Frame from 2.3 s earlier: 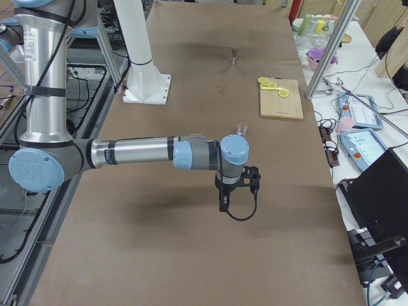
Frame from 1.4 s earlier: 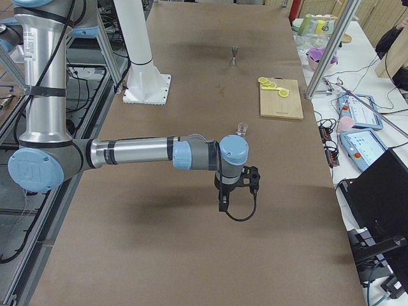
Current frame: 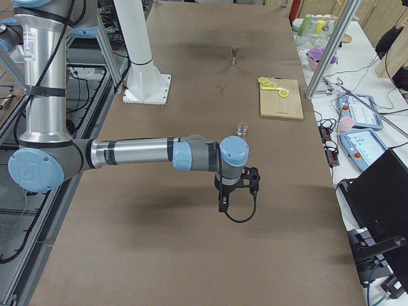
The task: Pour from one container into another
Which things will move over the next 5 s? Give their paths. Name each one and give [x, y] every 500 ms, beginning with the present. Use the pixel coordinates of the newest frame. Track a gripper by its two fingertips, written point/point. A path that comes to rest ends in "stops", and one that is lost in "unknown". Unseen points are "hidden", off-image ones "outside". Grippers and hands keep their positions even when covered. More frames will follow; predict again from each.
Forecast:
robot's left gripper: outside/[234, 3] outside/[234, 3] outside/[234, 3] outside/[234, 4] outside/[234, 4] outside/[231, 4] [228, 1]/[225, 6] [230, 9]/[224, 13] [229, 17]/[221, 21] [231, 25]/[222, 28] [232, 30]/[223, 32]
robot's right gripper: [223, 186]/[222, 208] [223, 186]/[222, 208] [223, 186]/[223, 208] [229, 183]/[231, 204] [237, 170]/[244, 190] [239, 148]/[252, 164] [242, 142]/[259, 151] [238, 145]/[256, 153] [240, 148]/[259, 154] [241, 140]/[259, 145] [236, 139]/[254, 143]

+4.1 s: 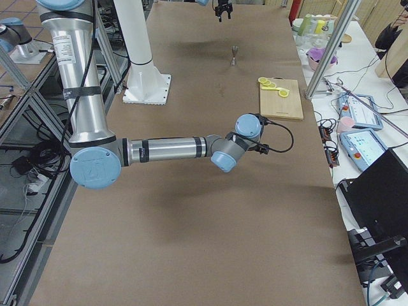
robot's left gripper: [229, 19]/[221, 22] [231, 27]/[222, 29] [232, 31]/[223, 33] [232, 37]/[222, 40] [231, 39]/[220, 43] [227, 46]/[215, 49] [224, 48]/[212, 52] [222, 48]/[211, 53] [216, 41]/[205, 47] [212, 45]/[202, 51] [214, 38]/[206, 45]
robot's right gripper: [242, 146]/[261, 152] [240, 139]/[258, 144] [235, 139]/[253, 142] [233, 133]/[250, 135] [230, 132]/[247, 133] [230, 133]/[247, 133] [234, 135]/[250, 135] [235, 133]/[251, 134] stops

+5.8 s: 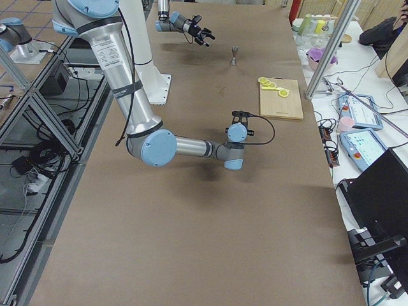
steel jigger: [234, 55] [234, 55] [234, 55] [234, 55] [234, 55] [234, 55] [234, 55] [235, 55] [238, 52] [241, 50] [245, 51]
robot's left gripper: [215, 39]/[210, 46] [216, 41]/[214, 48] [220, 41]/[219, 48] [226, 44]/[225, 51] [232, 47]/[232, 55] [235, 49]/[235, 56] [237, 52]/[236, 58] [238, 55]/[238, 57] [239, 54]/[239, 56] [243, 50]/[242, 52] [250, 52]/[249, 54]
robot's right gripper: [234, 130]/[248, 132] [235, 131]/[249, 133] [237, 130]/[249, 132] [236, 131]/[249, 132] [237, 131]/[247, 132] [239, 129]/[248, 130] [245, 123]/[254, 125] [251, 118]/[260, 120] [252, 114]/[262, 116] [253, 105]/[263, 106] [253, 89]/[263, 91]

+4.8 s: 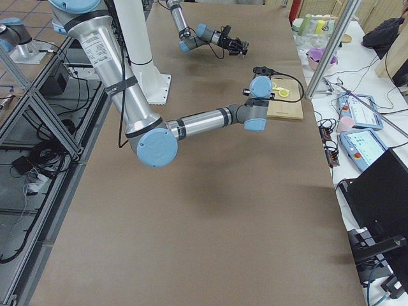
steel jigger: [244, 50] [246, 54] hidden hidden hidden hidden [239, 68] stops
robot's left gripper: [247, 51]/[246, 53] [252, 54]/[251, 56] [253, 55]/[252, 57] [253, 61]/[251, 63] [248, 66]/[246, 68] [245, 67]/[244, 70] stops
robot's right gripper: [253, 95]/[263, 97] [252, 78]/[261, 81] [243, 71]/[252, 73] [238, 59]/[247, 62] [241, 56]/[249, 59] [242, 57]/[250, 60] [239, 59]/[248, 62] [237, 61]/[246, 62] [239, 62]/[247, 63] [242, 72]/[251, 73] [247, 70]/[256, 71]

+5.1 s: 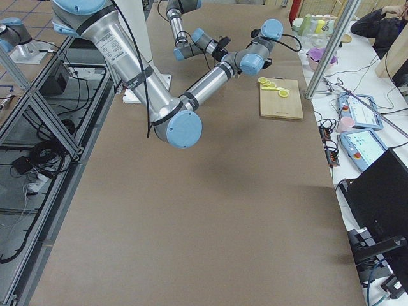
robot's right gripper: [247, 70]/[256, 70] [245, 66]/[254, 66] [238, 66]/[247, 66] [233, 72]/[242, 72] stops

